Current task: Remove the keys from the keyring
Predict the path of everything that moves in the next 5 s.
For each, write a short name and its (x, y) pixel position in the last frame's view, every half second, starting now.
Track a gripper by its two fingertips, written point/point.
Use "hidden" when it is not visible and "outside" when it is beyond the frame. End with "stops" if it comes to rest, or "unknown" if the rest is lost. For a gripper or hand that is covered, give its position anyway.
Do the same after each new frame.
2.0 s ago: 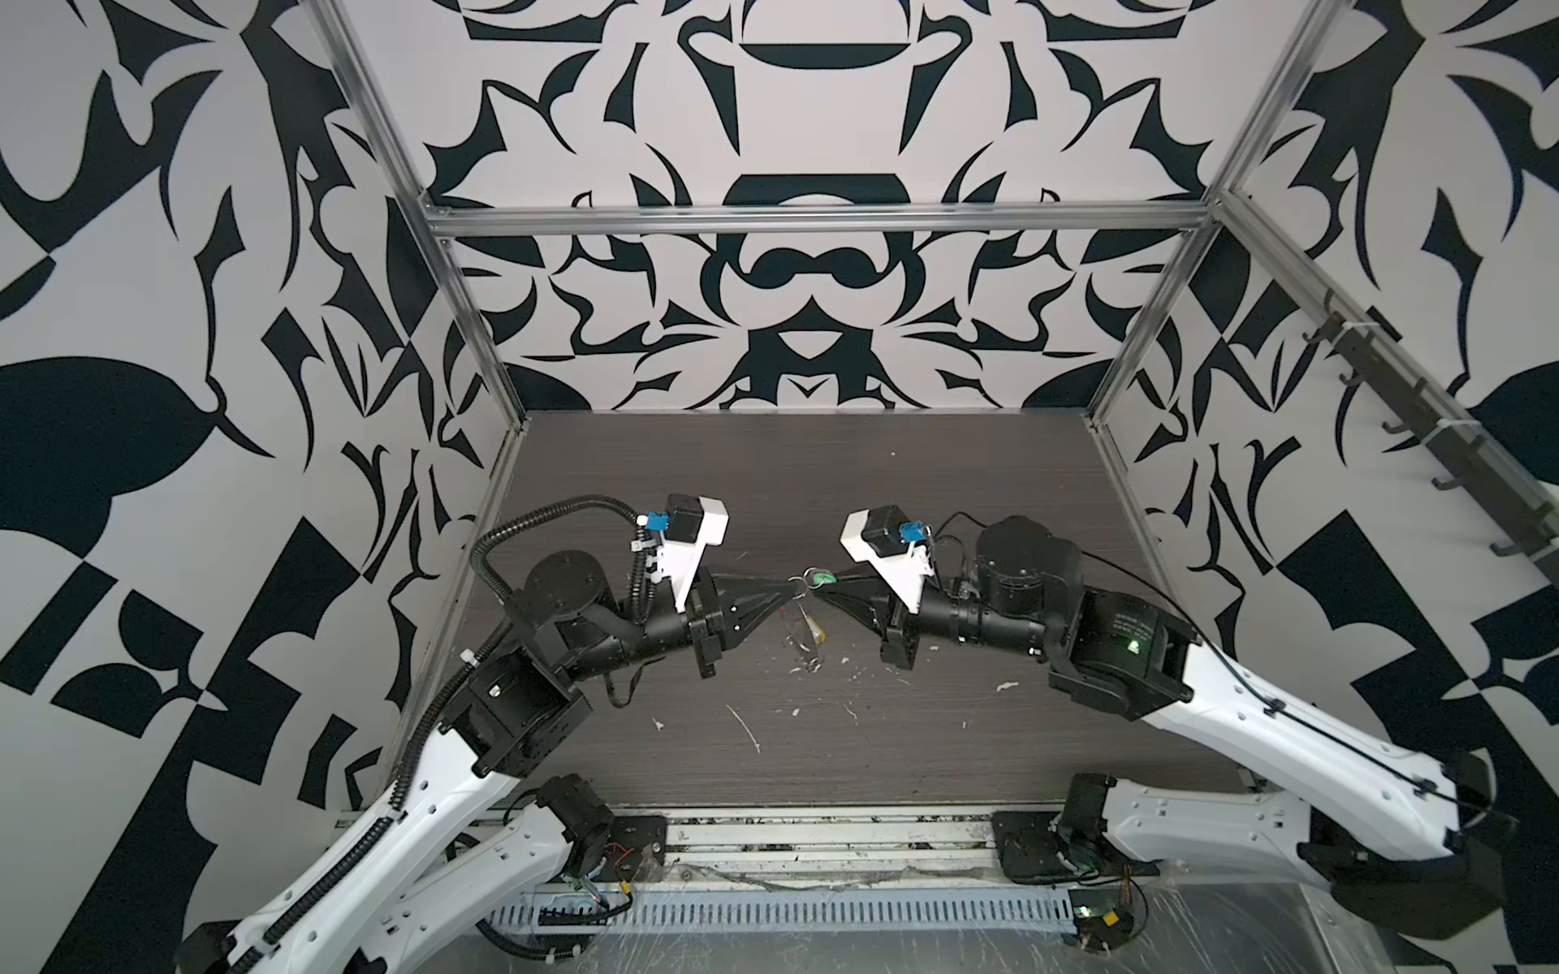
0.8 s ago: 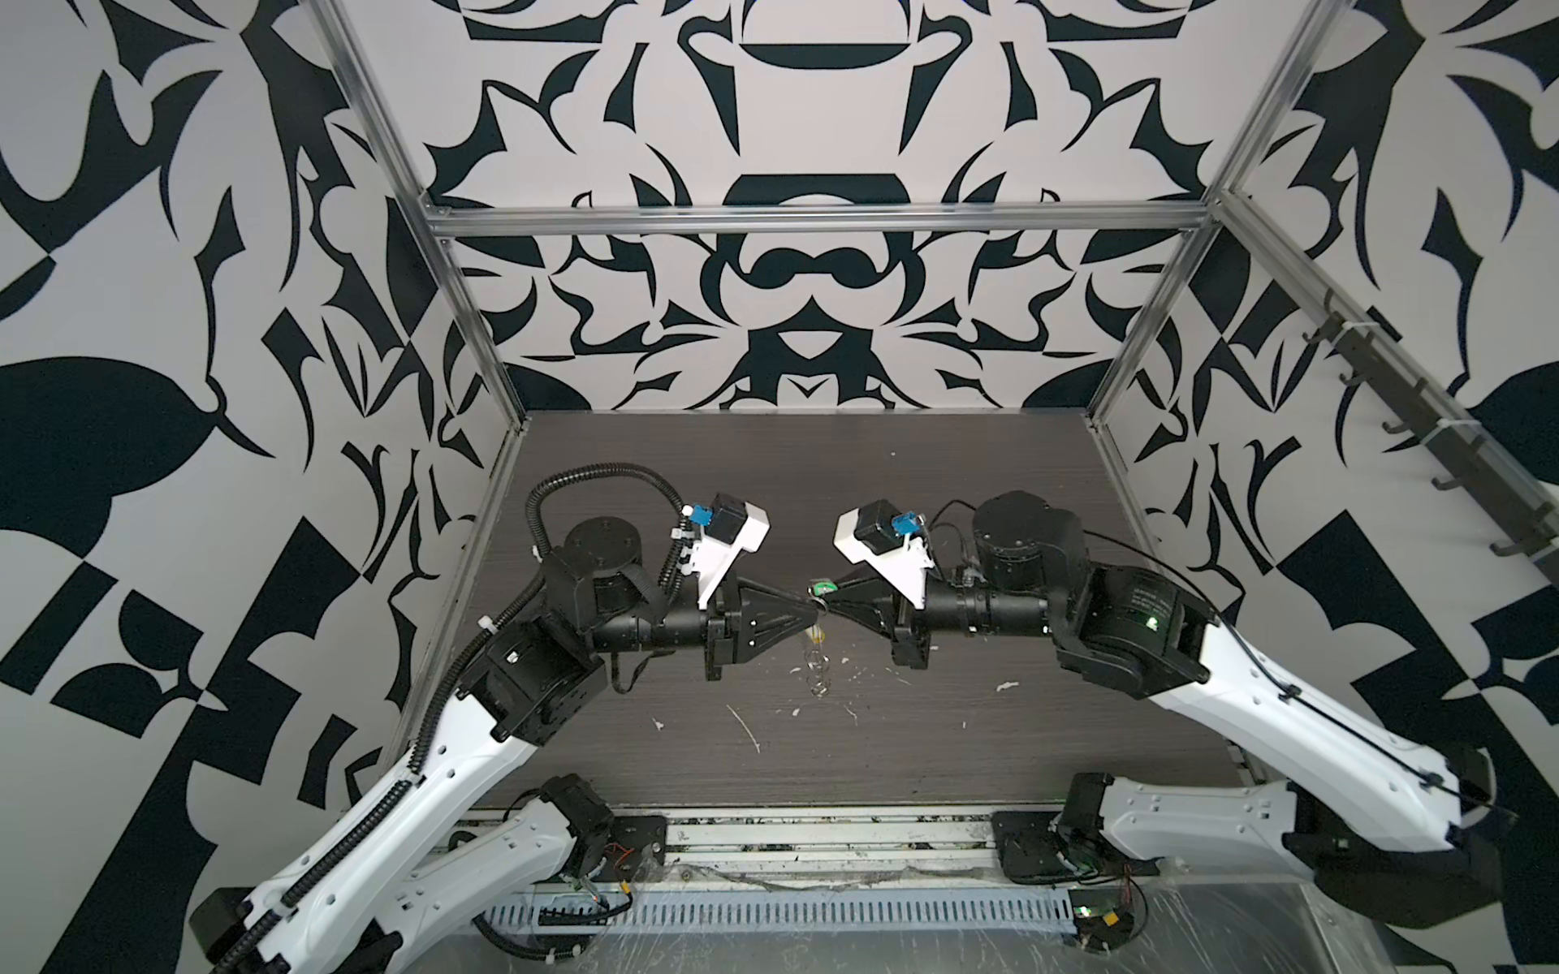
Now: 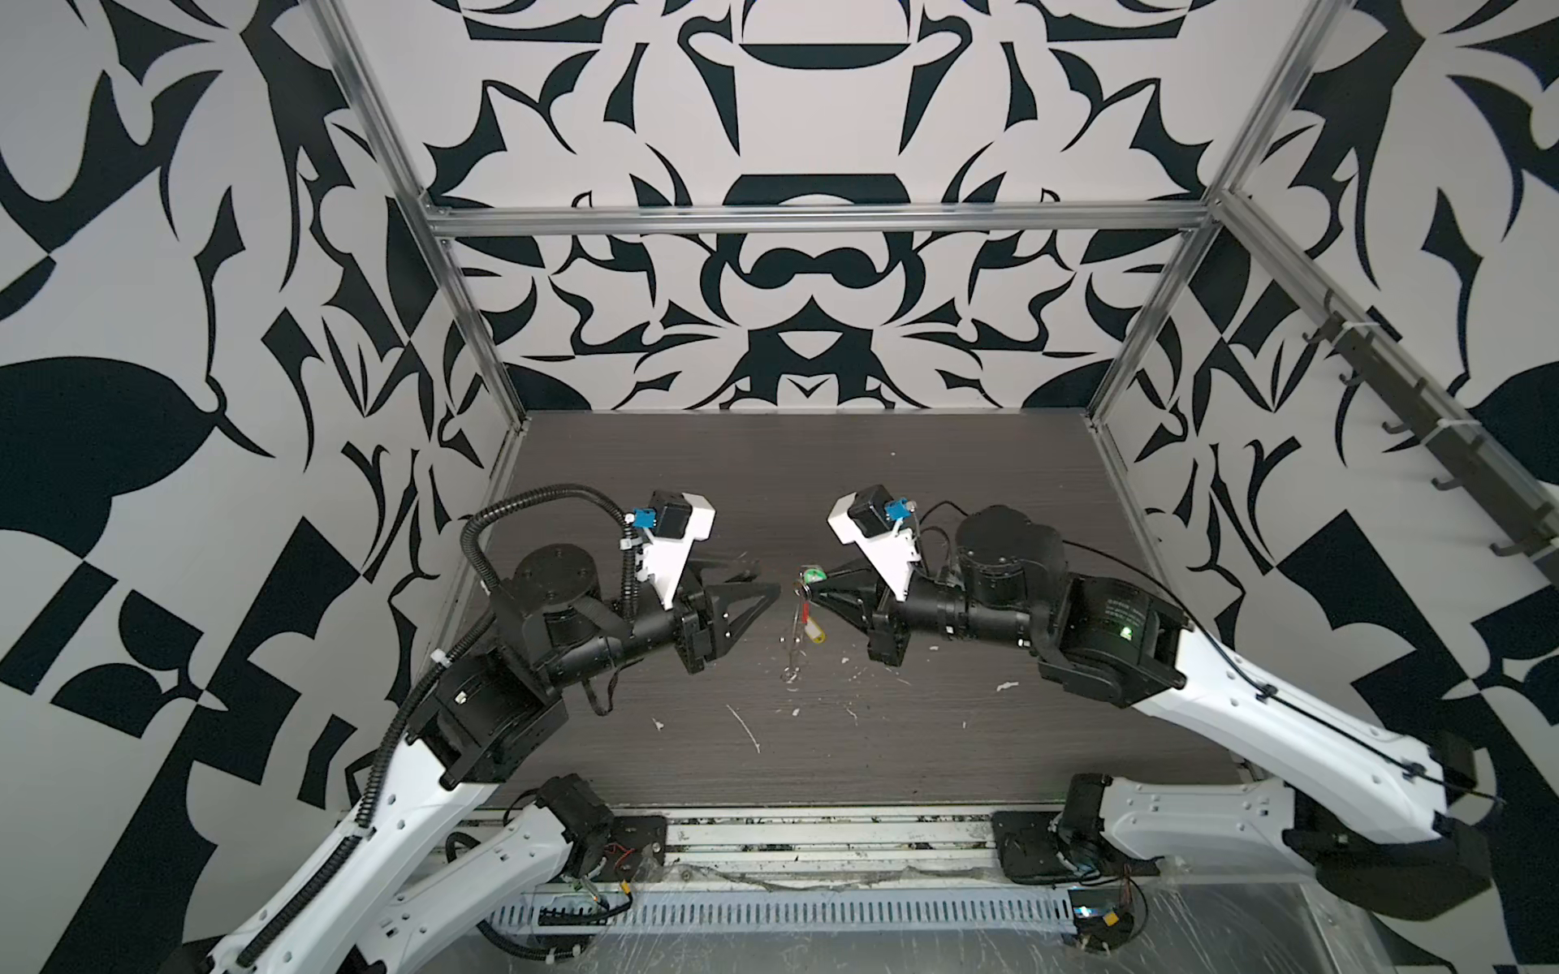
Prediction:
large metal keyring with red grip: (796, 633) (802, 623) (808, 614) (814, 604) (811, 589) (812, 580) (817, 580) (819, 583) (823, 590) (828, 613) (830, 637)
robot's left gripper: (762, 568)/(781, 590) (752, 553)/(778, 578) (772, 557)/(802, 583) (780, 562)/(804, 583) (775, 552)/(802, 577) (776, 541)/(806, 567) (782, 531)/(811, 556) (775, 537)/(799, 556) (775, 538)/(800, 559) (773, 548)/(803, 575) (804, 581)/(826, 609)
robot's right gripper: (804, 590)/(806, 588) (803, 564)/(805, 563) (801, 555)/(802, 554) (801, 559)/(803, 558) (806, 561)/(807, 560) (805, 562)/(806, 561) (805, 563)/(807, 562) (805, 563)/(806, 563) (805, 567)/(807, 566) (823, 576)/(824, 575) (829, 603)/(831, 602)

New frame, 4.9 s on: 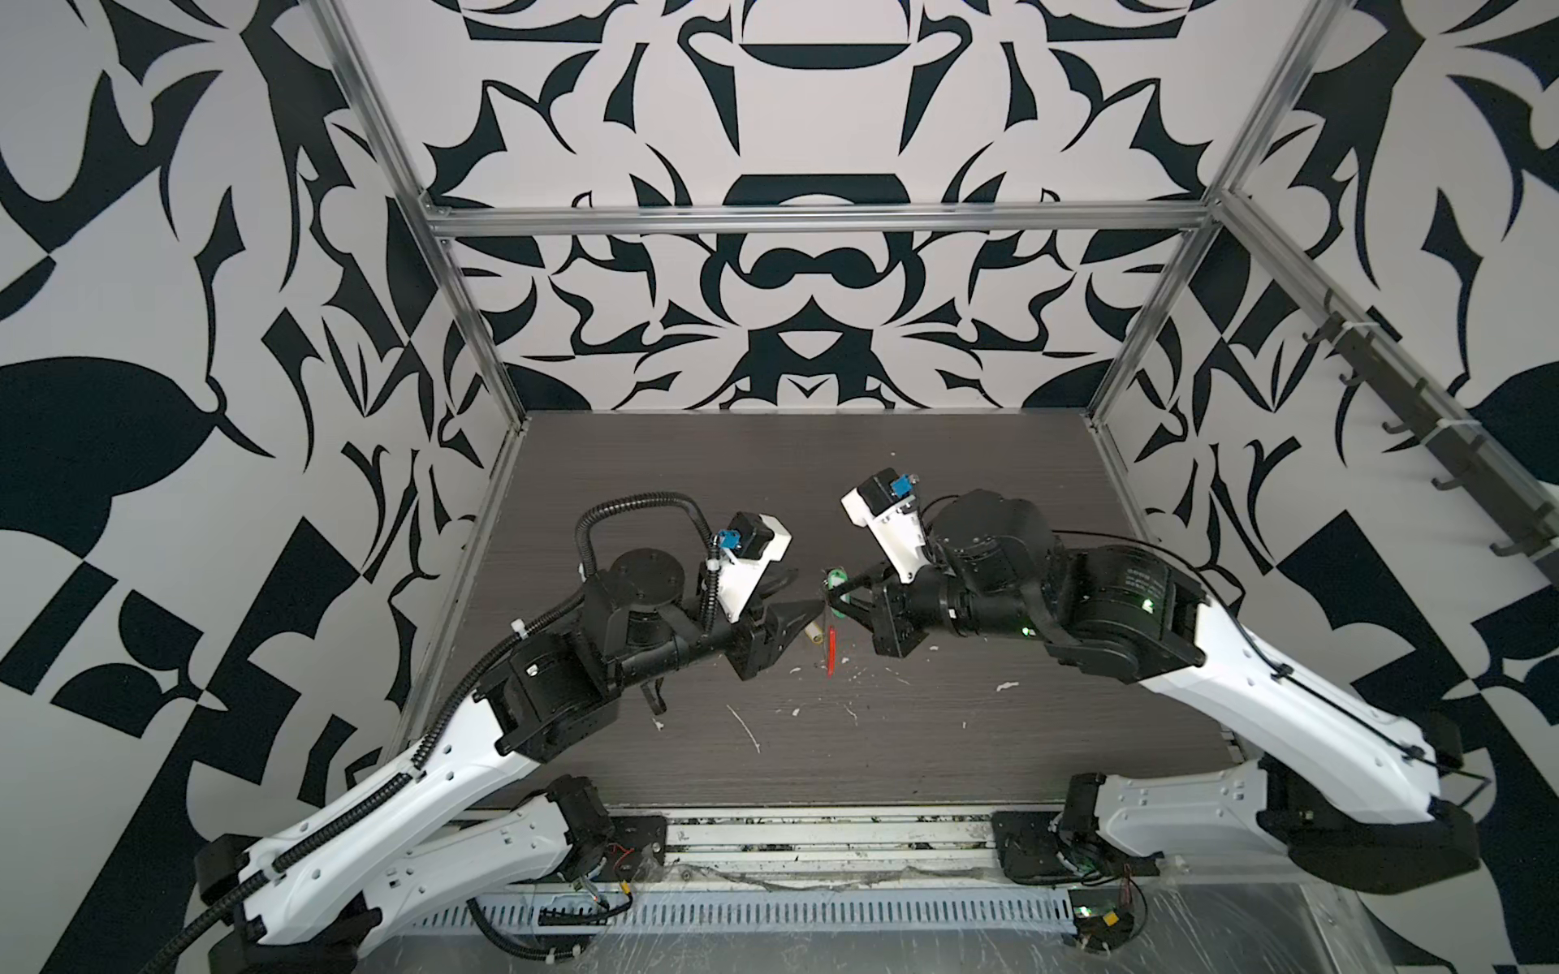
large metal keyring with red grip: (828, 636) (835, 640) (833, 641) (833, 633) (834, 625) (838, 626) (853, 644) (866, 671) (870, 687) stops
key with green tag: (835, 580) (833, 592) (833, 592) (832, 592) (831, 592) (836, 596) (848, 608) (852, 627) (862, 641) stops
robot's left gripper: (798, 576)/(823, 606) (817, 593)/(831, 614) (816, 590)/(829, 611) (812, 583)/(827, 605) (821, 592)/(825, 599) (823, 602)/(824, 603) (831, 620)/(831, 621) (837, 640)/(838, 641) (840, 653)/(840, 655) (841, 638)/(841, 639) (843, 650)/(843, 651)
robot's right gripper: (829, 598)/(831, 597) (827, 612)/(829, 611) (825, 613)/(827, 612) (824, 615)/(825, 613) (823, 613)/(824, 612) (830, 616)/(832, 615) (846, 626)/(847, 625) (852, 641)/(854, 635) (852, 640)/(866, 604) (860, 627)/(880, 584) (865, 625)/(889, 586)

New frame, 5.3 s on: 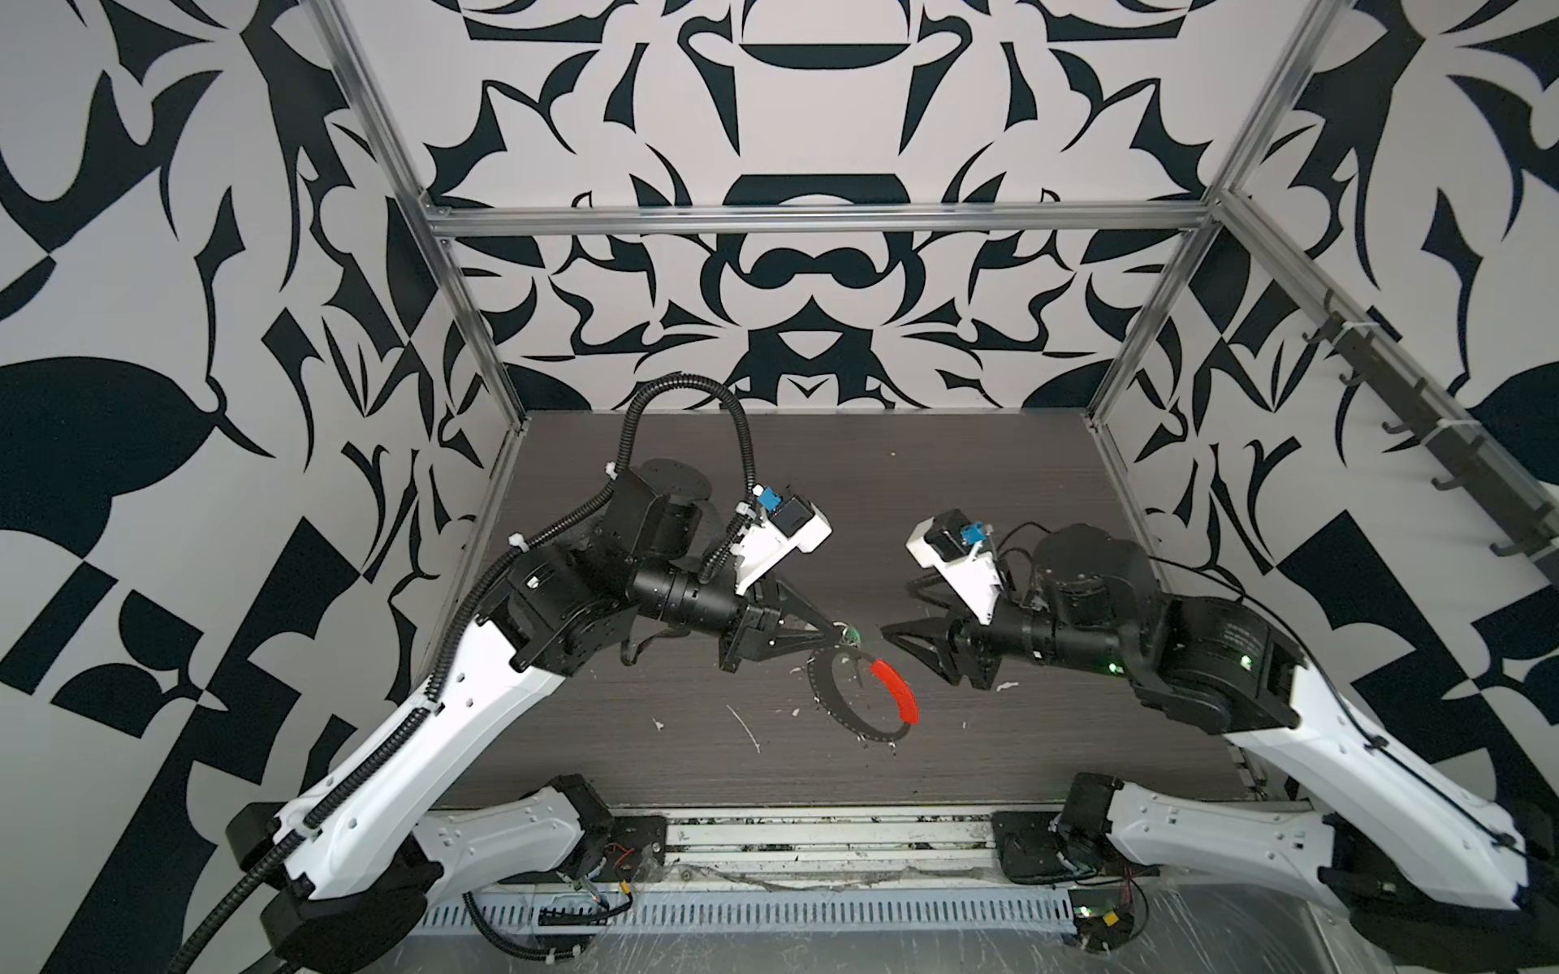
robot's right gripper: (884, 631)/(906, 591) (882, 638)/(898, 594) (840, 653)/(846, 611) (843, 645)/(845, 618) (852, 630)/(854, 609) (853, 639)/(853, 620) (846, 633)/(846, 632) (848, 634)/(848, 633) (861, 650)/(862, 610) (835, 640)/(834, 607) (836, 628)/(836, 627)

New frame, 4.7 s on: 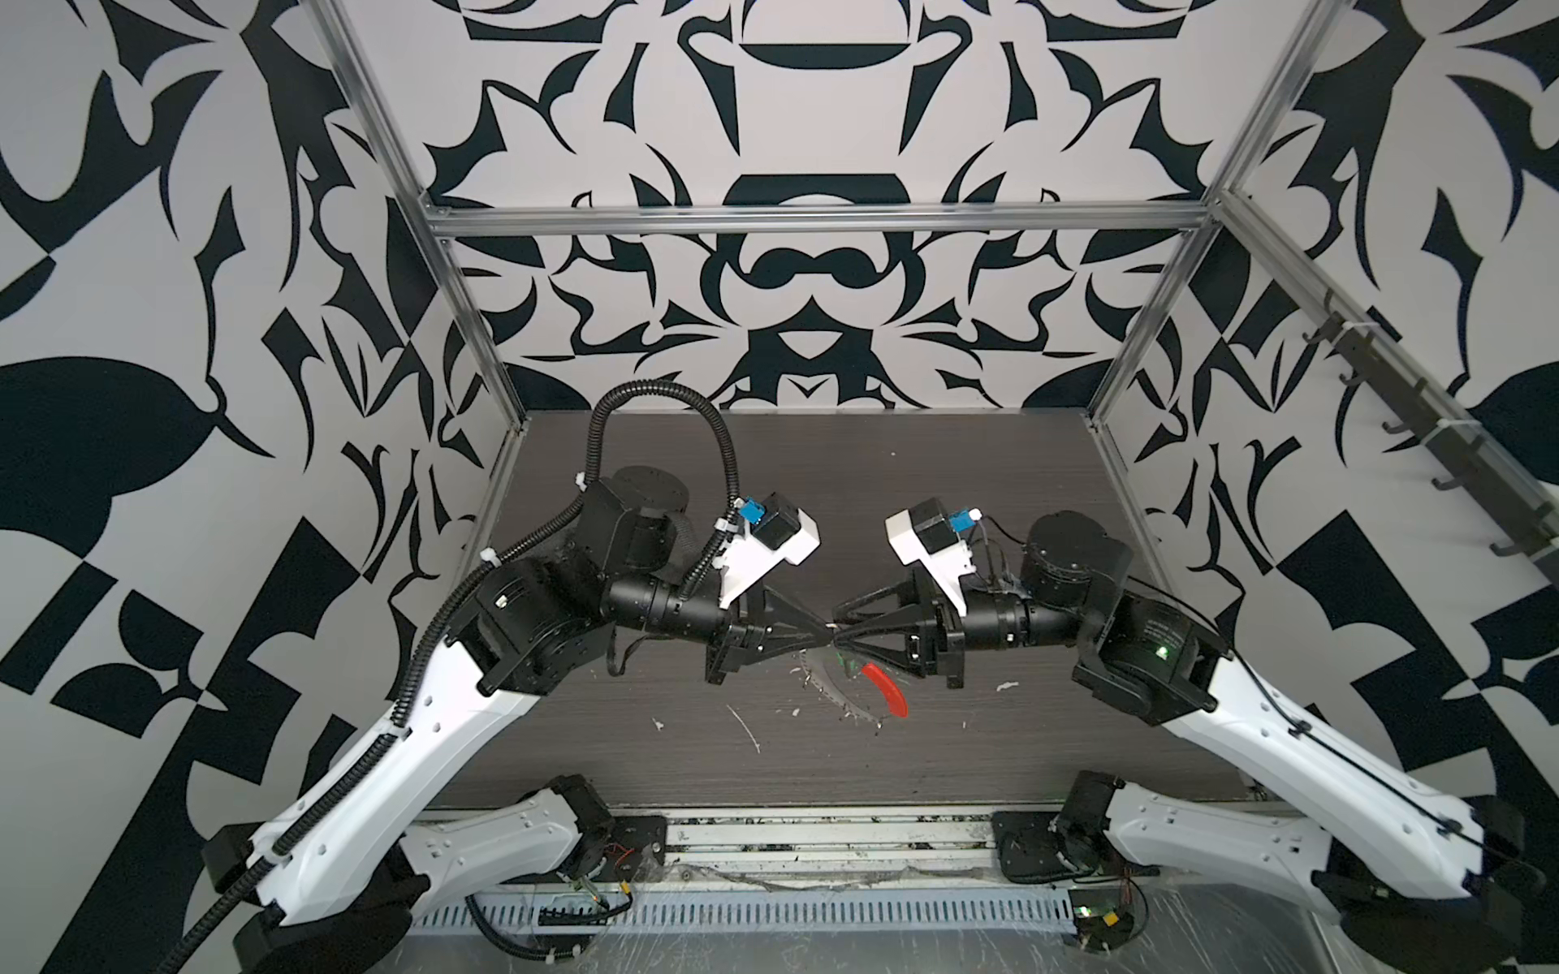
large metal keyring with red grip: (853, 684) (824, 674) (815, 667) (823, 667) (827, 671) (832, 675) (834, 677) (835, 677) (832, 681) (822, 684) (815, 674)
robot's left gripper: (829, 636)/(829, 637) (826, 620)/(830, 637) (787, 579)/(805, 615) (821, 594)/(831, 624) (836, 609)/(840, 624) (836, 613)/(838, 620) stops
robot's right gripper: (835, 636)/(834, 614) (836, 624)/(836, 623) (838, 601)/(838, 600) (844, 618)/(844, 617) (842, 617)/(842, 617) (840, 615)/(840, 614) (844, 610)/(844, 609) (849, 622)/(854, 592) (852, 647)/(856, 610) stops

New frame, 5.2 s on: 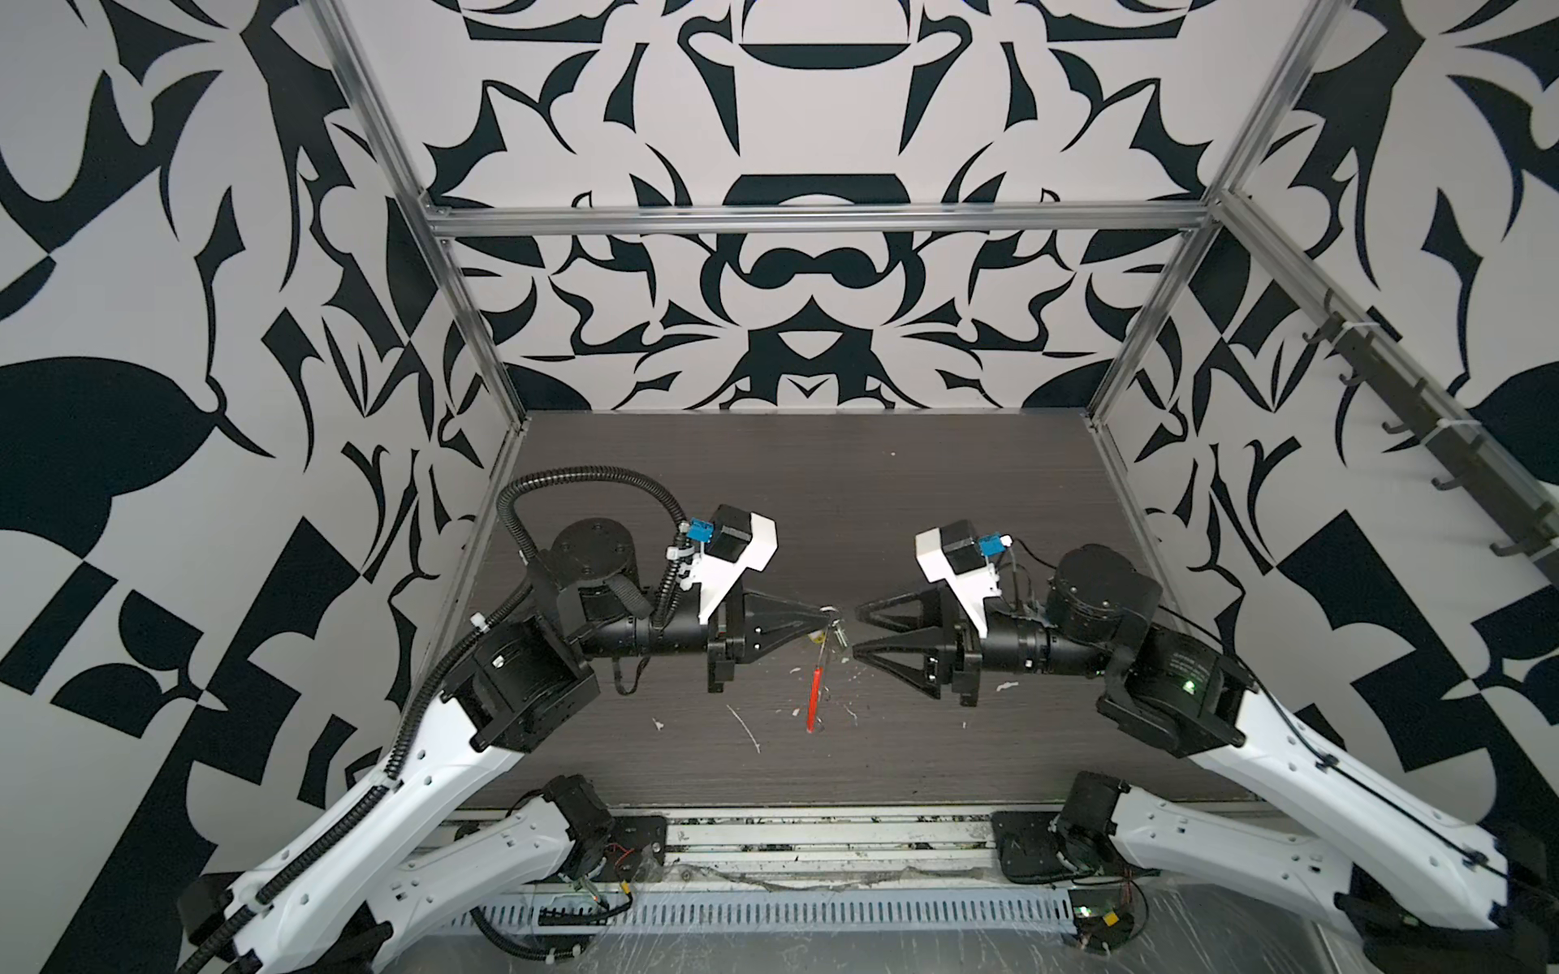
large metal keyring with red grip: (818, 679) (835, 682) (836, 683) (837, 684) (838, 684) (836, 681) (835, 679) (835, 675) (832, 671) (815, 670) (795, 656)
robot's right gripper: (854, 649)/(857, 614) (839, 639)/(841, 597) (834, 618)/(834, 609) (835, 616)/(835, 615) (837, 622)/(837, 621) (832, 632)/(832, 631) (832, 632)/(832, 632) (831, 635)/(831, 618) (833, 639)/(833, 617) (831, 632)/(831, 631) (822, 628)/(822, 628)

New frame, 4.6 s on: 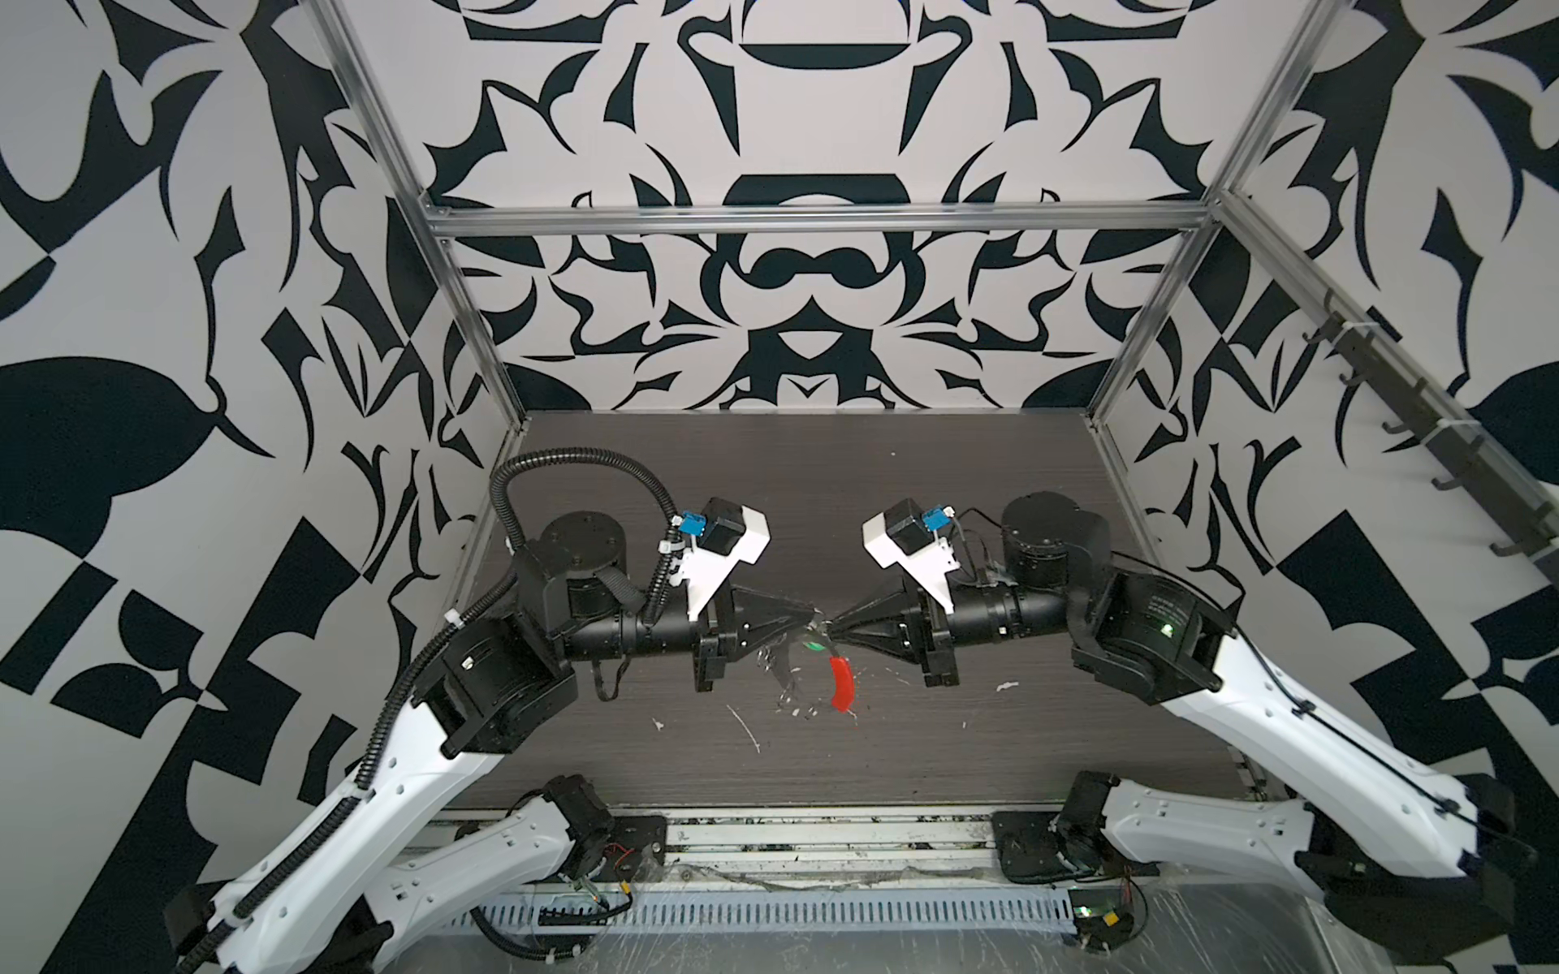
large metal keyring with red grip: (811, 670) (791, 653) (788, 643) (785, 633) (773, 629) (742, 640) (710, 641) (686, 648) (668, 664) stops
key with green tag: (816, 645) (811, 639) (803, 631) (823, 616) (855, 618) (870, 634) (874, 642) (878, 647) (883, 652) (875, 659) (864, 666)
robot's left gripper: (812, 613)/(812, 614) (808, 603)/(809, 604) (824, 583)/(824, 584) (790, 581)/(790, 582) (762, 575)/(763, 576) (723, 600)/(724, 600) (689, 616)/(689, 616) (687, 587)/(690, 586) (680, 589)/(704, 580) (637, 560)/(695, 539) (624, 570)/(683, 550)
robot's right gripper: (830, 632)/(830, 631) (818, 628)/(818, 628) (807, 615)/(807, 615) (839, 614)/(839, 614) (875, 605)/(875, 605) (873, 637)/(873, 637) (872, 643)/(873, 643) (875, 648)/(875, 647) (877, 648)/(877, 648) (875, 654)/(875, 654) (879, 641)/(916, 635)

